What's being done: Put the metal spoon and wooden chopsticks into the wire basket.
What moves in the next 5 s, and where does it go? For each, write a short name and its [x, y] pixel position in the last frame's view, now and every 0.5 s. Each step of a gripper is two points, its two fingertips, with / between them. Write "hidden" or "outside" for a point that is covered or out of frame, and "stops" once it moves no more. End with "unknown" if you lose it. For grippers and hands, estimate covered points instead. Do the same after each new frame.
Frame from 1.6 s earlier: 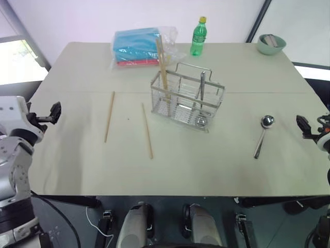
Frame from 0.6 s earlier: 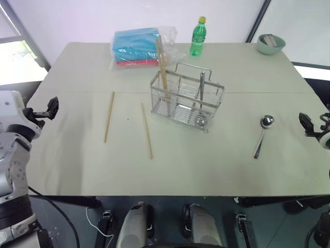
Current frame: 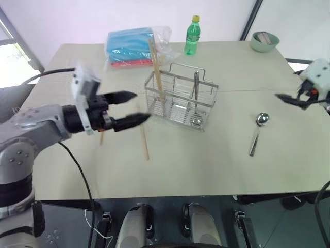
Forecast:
metal spoon: [258, 133] [258, 133] [258, 133] [256, 134] [256, 105] [243, 59] [220, 63] [198, 99] [199, 99] stops
left gripper: [151, 115]/[137, 95] [165, 122]/[154, 100] [180, 130]/[170, 106] [181, 127]/[172, 103] [168, 114]/[157, 92] [166, 102]/[155, 81] [166, 94]/[153, 73] [157, 84]/[143, 64] [111, 80]/[86, 78] [119, 101]/[99, 99] [114, 104]/[105, 104]
right gripper: [275, 95]/[294, 73] [261, 108]/[282, 103] [248, 121]/[270, 132] [255, 128]/[262, 133] [256, 107]/[257, 106] [237, 67]/[238, 64] [220, 55]/[226, 49] [211, 62]/[223, 52] [235, 86]/[230, 64] [233, 98]/[229, 75] [235, 103]/[232, 80]

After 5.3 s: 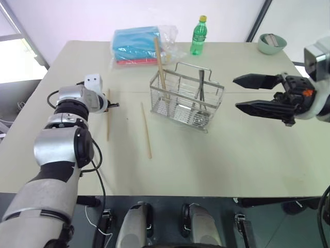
metal spoon: [201, 98] [202, 98] [202, 98] [203, 98] [203, 98] [203, 98] [203, 98] [205, 99] [207, 99] stops
wooden chopstick: [108, 115] [134, 85] [160, 56] [174, 55] [178, 63] [178, 63] [178, 63] [180, 64] [181, 64] stops
wooden chopstick: [146, 131] [147, 131] [147, 131] [147, 131] [147, 131] [147, 131] [147, 131] [144, 131] [140, 130] [116, 64] [159, 9]
left gripper: [109, 104]/[107, 104] [136, 74]/[133, 74] [163, 44]/[160, 44] [175, 42]/[159, 40] [144, 56]/[119, 52] [137, 90]/[114, 86] [148, 112]/[130, 110] [146, 115]/[136, 114] [141, 113]/[138, 113] [103, 65]/[100, 65] outside
right gripper: [235, 105]/[233, 81] [238, 100]/[239, 79] [241, 95]/[245, 77] [243, 89]/[248, 73] [239, 88]/[244, 72] [231, 91]/[237, 75] [227, 91]/[233, 75] [228, 92]/[234, 76] [229, 95]/[235, 78] [233, 94]/[239, 77] [236, 87]/[242, 70]

